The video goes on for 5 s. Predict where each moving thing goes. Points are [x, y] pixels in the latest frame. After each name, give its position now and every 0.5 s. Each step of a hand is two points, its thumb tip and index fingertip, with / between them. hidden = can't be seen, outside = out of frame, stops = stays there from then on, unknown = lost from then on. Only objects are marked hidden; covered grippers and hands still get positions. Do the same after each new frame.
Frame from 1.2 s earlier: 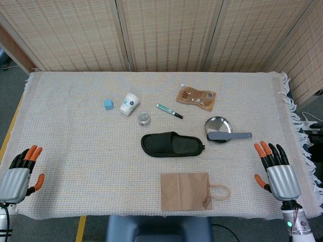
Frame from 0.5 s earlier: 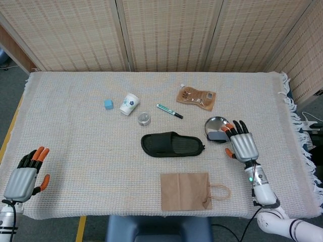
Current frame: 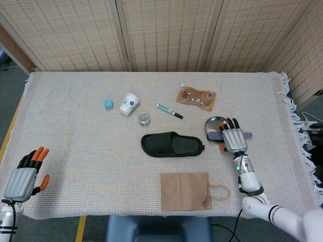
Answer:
grey shoe brush: [230, 136] [231, 137] [231, 137] [231, 133] [227, 129] [221, 129] [217, 131] [207, 133] [207, 133] [204, 134] [204, 135]
left robot hand: [48, 175]/[48, 149] [49, 175]/[49, 149] [50, 176]/[51, 150] [67, 173]/[73, 150] [98, 170]/[109, 150] [130, 167]/[144, 150] [139, 166]/[153, 151] [142, 166]/[156, 151] stops
right robot hand: [220, 143]/[218, 127] [221, 143]/[218, 132] [221, 143]/[219, 132] [220, 140]/[217, 127] [216, 138]/[213, 125] [211, 138]/[208, 125] [207, 140]/[203, 126] [199, 143]/[193, 129] [198, 144]/[191, 131] [195, 147]/[188, 134] [194, 148]/[187, 135]

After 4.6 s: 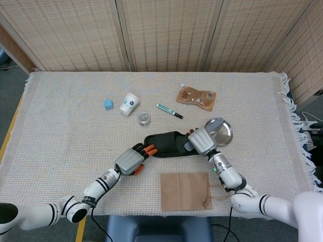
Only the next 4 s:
grey shoe brush: [203, 135] [204, 135] [199, 137] [200, 137] [208, 133] [228, 128] [237, 129] [233, 130] [230, 131]
left robot hand: [143, 165]/[157, 150] [143, 165]/[157, 150] [141, 163]/[155, 148] [140, 162]/[155, 147] [138, 162]/[152, 145] [130, 163]/[143, 144] [123, 166]/[135, 146] [121, 164]/[134, 145] [120, 164]/[132, 145]
right robot hand: [194, 147]/[187, 134] [194, 148]/[187, 135] [190, 150]/[182, 139] [190, 150]/[183, 138] [198, 146]/[191, 133] [217, 139]/[211, 125] [225, 138]/[221, 124] [222, 139]/[218, 125] [221, 137]/[213, 117]

